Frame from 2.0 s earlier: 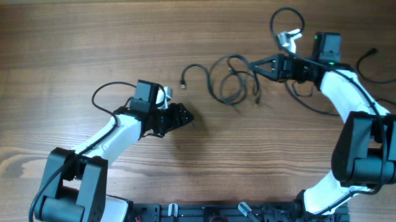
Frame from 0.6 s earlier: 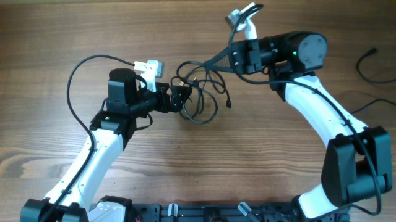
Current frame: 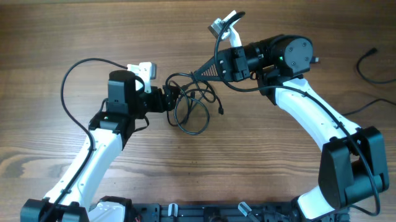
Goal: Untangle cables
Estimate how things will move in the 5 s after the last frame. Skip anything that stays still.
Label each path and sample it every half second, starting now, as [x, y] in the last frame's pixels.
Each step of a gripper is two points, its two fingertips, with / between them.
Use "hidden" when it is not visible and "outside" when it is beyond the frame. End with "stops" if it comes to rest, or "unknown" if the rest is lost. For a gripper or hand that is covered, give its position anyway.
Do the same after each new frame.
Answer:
thin black cable: [187, 105] [186, 106] [184, 108] [145, 99] [145, 99] [140, 104] [102, 89] [158, 81] [178, 80] [190, 81] [199, 82]
looped black USB cable: [197, 100] [195, 102] [193, 104] [184, 93] [230, 86] [267, 88] [288, 104] [286, 105] [286, 107] [297, 103] [312, 98]
robot's left gripper: [158, 88]/[179, 89] [153, 80]/[176, 89] [171, 86]/[178, 90] [110, 108]/[110, 108] [80, 124]/[81, 123] [80, 128]/[80, 128] [82, 127]/[82, 127] [134, 111]/[134, 110] [151, 108]/[153, 108] [167, 111]/[169, 110] [175, 111]/[188, 106]
robot's right gripper: [196, 76]/[196, 76] [192, 80]/[192, 80] [189, 83]/[189, 83] [202, 71]/[202, 71] [264, 39]/[264, 39] [304, 68]/[304, 68] [302, 89]/[302, 90] [300, 81]/[301, 83] [289, 90]/[294, 93] [335, 59]/[335, 60] [283, 60]/[303, 70]

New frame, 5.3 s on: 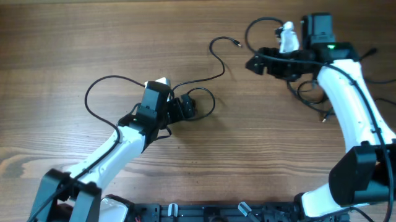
thin black cable: [204, 83] [203, 83] [218, 75] [259, 53] [265, 56] stops
robot's left gripper: [170, 109]/[194, 102] [144, 99]/[168, 88] [143, 108]/[167, 96] stops
robot's right gripper: [245, 66]/[266, 71] [202, 87]/[227, 85] [215, 98]/[215, 98] [273, 70]/[274, 71] [266, 68]/[295, 73] [265, 56]/[294, 61] [265, 56]/[294, 61] [265, 56]/[294, 61] [280, 34]/[313, 40] [332, 38]/[379, 43] [315, 77]/[357, 83]

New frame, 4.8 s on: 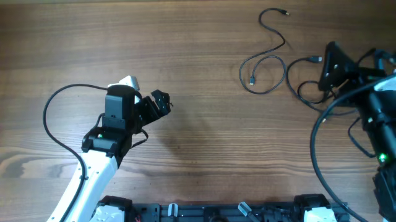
robot's right gripper: [329, 46]/[375, 52] [297, 120]/[333, 125] [285, 142]/[318, 146] [286, 142]/[318, 147] [290, 127]/[323, 131] [306, 117]/[343, 118] [309, 112]/[346, 111] [303, 106]/[338, 104] [289, 109]/[321, 110] [286, 112]/[317, 113] [279, 115]/[314, 111]

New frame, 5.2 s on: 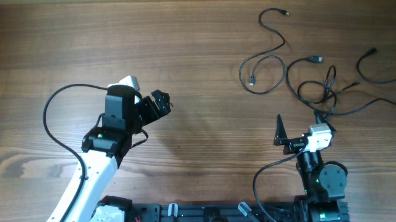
robot's left gripper: [143, 108]/[168, 96] [143, 108]/[168, 96] [119, 115]/[147, 107] [100, 128]/[126, 121] [90, 108]/[117, 110] [108, 118]/[133, 113] [103, 120]/[131, 115] stops

